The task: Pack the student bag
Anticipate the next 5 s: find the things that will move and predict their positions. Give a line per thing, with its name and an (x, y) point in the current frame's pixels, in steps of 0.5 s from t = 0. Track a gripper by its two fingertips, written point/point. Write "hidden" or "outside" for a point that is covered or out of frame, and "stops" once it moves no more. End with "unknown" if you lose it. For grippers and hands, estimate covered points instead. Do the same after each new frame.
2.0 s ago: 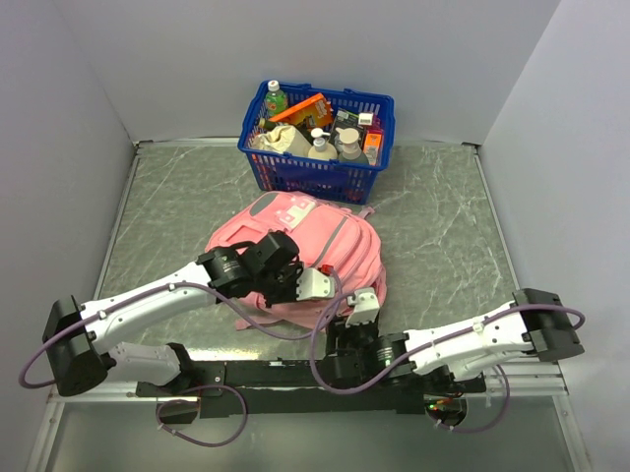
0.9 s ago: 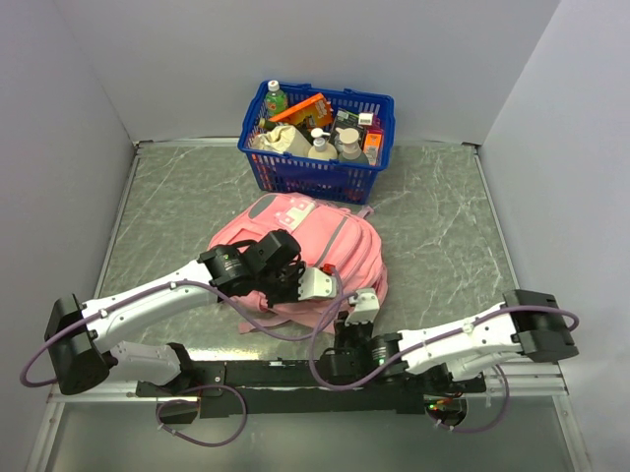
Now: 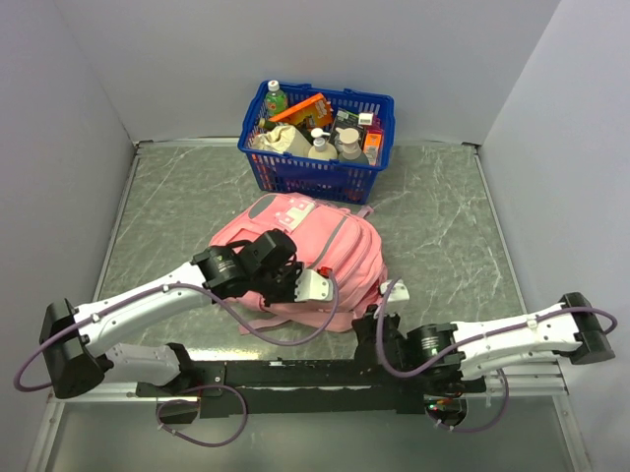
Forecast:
pink backpack: (300, 260) (293, 261) (287, 262) (283, 259) (283, 259) (282, 260) (280, 262) stops
robot's left gripper: (296, 294)/(296, 294) (285, 295)/(285, 295) (282, 272)/(281, 306) (302, 296)/(299, 326) (310, 293)/(309, 313) (309, 304)/(309, 304) (300, 314)/(300, 314) (263, 333)/(263, 333) (275, 318)/(275, 318) (318, 290)/(318, 308) (317, 280)/(319, 295)
robot's right gripper: (356, 321)/(356, 321) (355, 313)/(355, 313) (327, 321)/(327, 321) (326, 321)/(326, 321) (324, 322)/(324, 322) (326, 321)/(326, 321) (337, 309)/(337, 309) (341, 300)/(341, 300) (342, 296)/(342, 296) (338, 301)/(338, 301) (337, 303)/(337, 303)

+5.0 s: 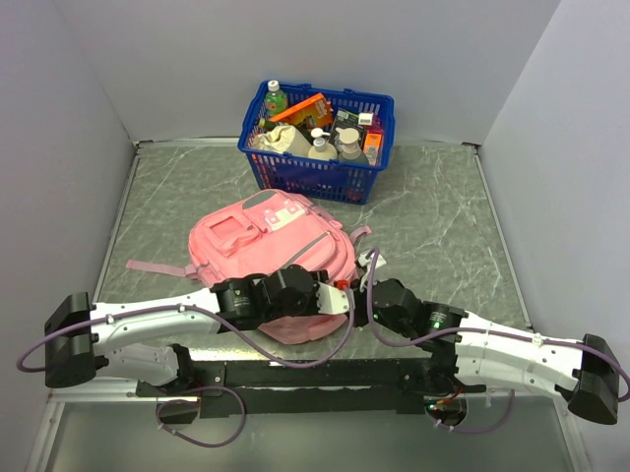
pink backpack: (276, 265) (275, 267) (274, 269) (272, 270) (265, 266) (257, 262) (255, 262) (257, 266) (260, 270) (263, 274) (265, 276)
robot's left gripper: (317, 280)/(319, 295) (312, 283)/(312, 283) (305, 298)/(305, 298) (297, 303)/(297, 303) (273, 299)/(273, 299) (259, 274)/(259, 274) (246, 240)/(246, 240) (250, 251)/(250, 253) (292, 280)/(290, 287) (292, 298)/(289, 316) (290, 306)/(290, 306)
robot's right gripper: (337, 303)/(337, 303) (334, 305)/(334, 305) (336, 305)/(336, 305) (345, 306)/(345, 306) (334, 296)/(334, 296) (326, 277)/(326, 277) (308, 261)/(308, 261) (309, 277)/(309, 277) (309, 302)/(309, 302) (320, 311)/(320, 311) (331, 326)/(331, 326)

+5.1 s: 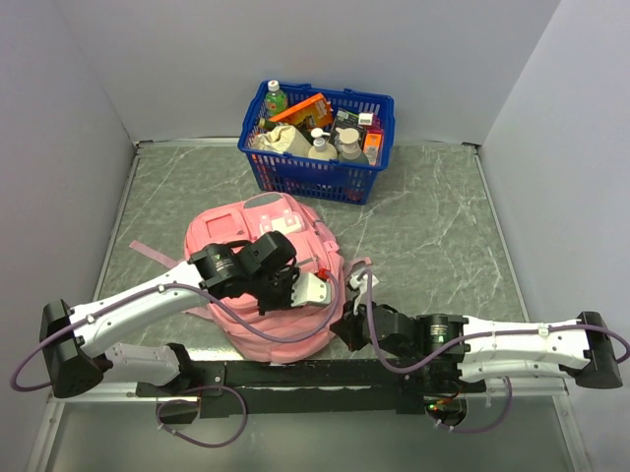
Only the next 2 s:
pink backpack: (265, 276) (266, 280) (263, 282) (273, 280) (284, 278)
robot's left gripper: (290, 307)/(290, 307) (281, 317)/(281, 317) (265, 325)/(265, 325) (273, 314)/(273, 314) (339, 207)/(341, 247)
robot's right gripper: (332, 326)/(332, 326) (345, 311)/(345, 311) (347, 283)/(347, 283) (345, 261)/(345, 261) (366, 231)/(380, 231)

